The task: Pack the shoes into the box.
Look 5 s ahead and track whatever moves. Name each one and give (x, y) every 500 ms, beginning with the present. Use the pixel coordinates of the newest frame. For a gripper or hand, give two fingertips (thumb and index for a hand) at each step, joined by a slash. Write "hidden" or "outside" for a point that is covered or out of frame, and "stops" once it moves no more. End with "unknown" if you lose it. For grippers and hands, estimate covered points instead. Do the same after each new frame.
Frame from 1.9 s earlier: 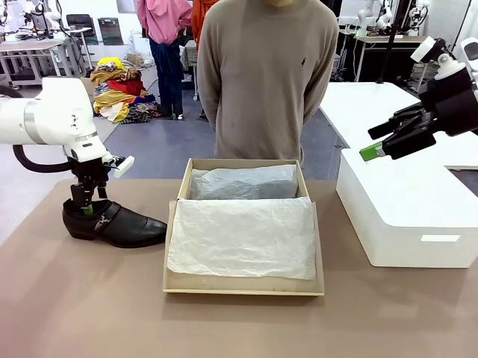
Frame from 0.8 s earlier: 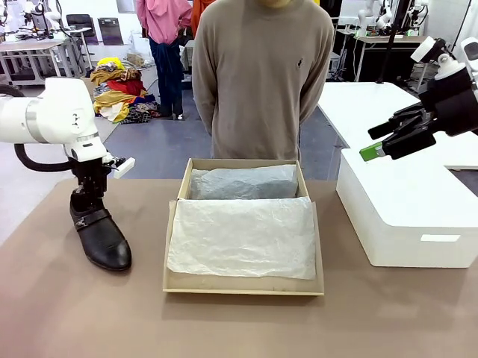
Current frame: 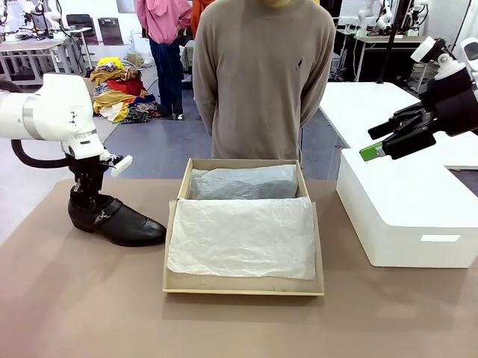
black leather shoe: (114, 221) (103, 192) (97, 169) (100, 162) (104, 162) (110, 159) (117, 155) (122, 156) (122, 158) (136, 152) (163, 151)
robot's left gripper: (95, 208)/(95, 207) (78, 188)/(78, 187) (68, 168)/(68, 167) (71, 163)/(71, 163) (72, 165)/(71, 164) (72, 161)/(72, 160) (84, 159)/(82, 158) (96, 161)/(94, 161) (96, 163)/(95, 163) (118, 161)/(116, 161) (146, 160)/(144, 160)

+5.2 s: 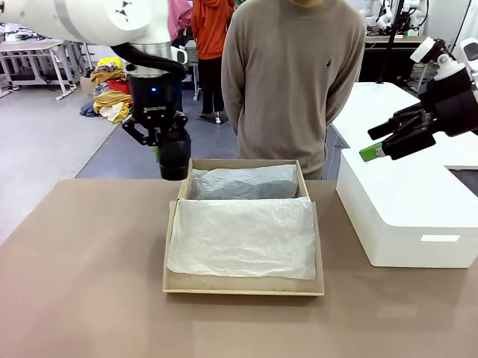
black leather shoe: (174, 150) (181, 150) (186, 151) (207, 154) (230, 159) (231, 158) (238, 162) (246, 169) (249, 176) (250, 181) (249, 181)
robot's left gripper: (162, 158)/(160, 158) (170, 158)/(168, 158) (176, 157)/(175, 158) (220, 162)/(218, 163) (250, 171)/(249, 172) (247, 168)/(246, 169) (265, 168)/(265, 169) (275, 176)/(274, 177) (278, 183)/(278, 184) (279, 187)/(279, 188) (278, 187)/(278, 188)

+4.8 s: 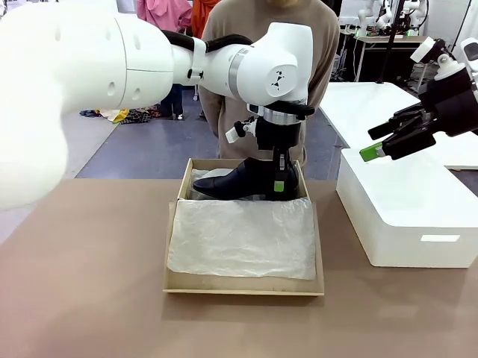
black leather shoe: (249, 182) (249, 181) (249, 185) (249, 189) (249, 191) (248, 200) stops
hand on the left: outside outside outside outside outside outside outside outside (216, 169)/(211, 177) (225, 156)/(221, 163) (230, 159)/(229, 165)
robot's left gripper: (279, 187)/(279, 188) (278, 186)/(278, 187) (279, 189)/(279, 190) (280, 194)/(280, 194) (279, 195)/(279, 197) (279, 177)/(281, 188) (264, 148)/(267, 166) (267, 150)/(269, 169) (267, 150)/(269, 169) (264, 148)/(258, 166) (225, 130)/(197, 140)

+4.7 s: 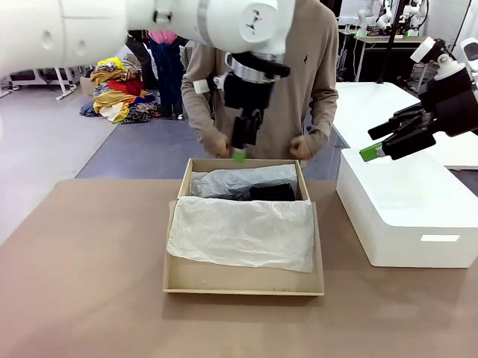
white tissue paper sheet: (242, 233) (242, 233) (242, 233) (242, 233) (242, 233) (243, 231) (243, 229) (243, 214) (244, 199) (244, 187) (243, 186)
hand on the left: (229, 149)/(226, 155) (230, 165)/(230, 172) (230, 181)/(234, 190) (230, 192)/(235, 201) (227, 195)/(232, 204) (239, 173)/(240, 185) (246, 238)/(237, 261) (239, 213)/(228, 231) (232, 188)/(219, 200) (227, 168)/(212, 175) (225, 166)/(210, 169)
hand on the right: (291, 145)/(291, 153) (285, 159)/(284, 167) (279, 174)/(278, 181) (274, 184)/(273, 194) (270, 190)/(273, 204) (276, 182)/(277, 191) (291, 136)/(291, 145) (286, 146)/(285, 156) (280, 157)/(279, 166) (275, 165)/(275, 174) (275, 165)/(279, 175)
robot's left gripper: (249, 143)/(235, 158) (214, 124)/(179, 133) (188, 131)/(148, 134) (195, 131)/(156, 135) (184, 124)/(145, 123) (129, 130)/(106, 124) (119, 142)/(114, 137) (119, 139)/(119, 139) (119, 139)/(119, 139) (113, 146)/(113, 146) (115, 156)/(115, 156)

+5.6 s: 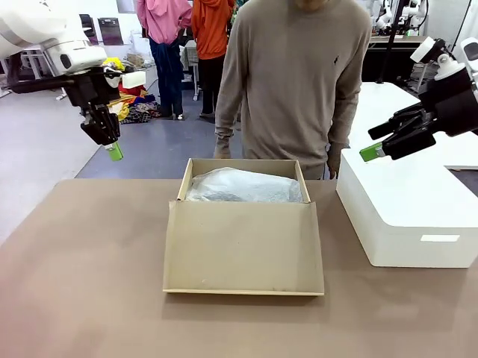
robot's left gripper: (119, 158)/(119, 158) (121, 159)/(121, 159) (133, 173)/(133, 173) (137, 191)/(137, 191) (137, 193)/(137, 193) (140, 196)/(140, 196) (151, 211)/(151, 211) (161, 221)/(161, 221) (168, 228)/(168, 228) (173, 232)/(173, 232) (178, 237)/(178, 237)

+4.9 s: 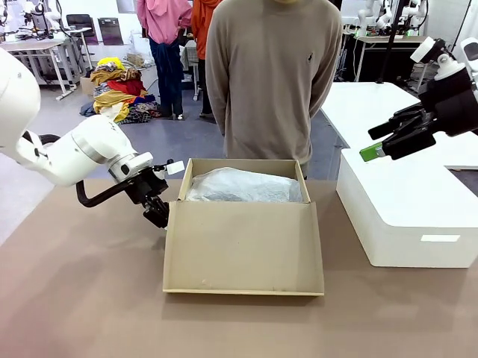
cardboard shoebox with hinged lid: (243, 227) (244, 227) (245, 226) (247, 219) (249, 201) (250, 190) (244, 194) stops
robot's left gripper: (178, 236)/(178, 236) (177, 239)/(177, 239) (180, 238)/(180, 238) (180, 231)/(180, 231) (184, 212)/(184, 212) (188, 189)/(188, 189) (188, 172)/(188, 172) (179, 173)/(179, 173) (165, 168)/(165, 168) (172, 166)/(172, 166) (164, 168)/(164, 168)

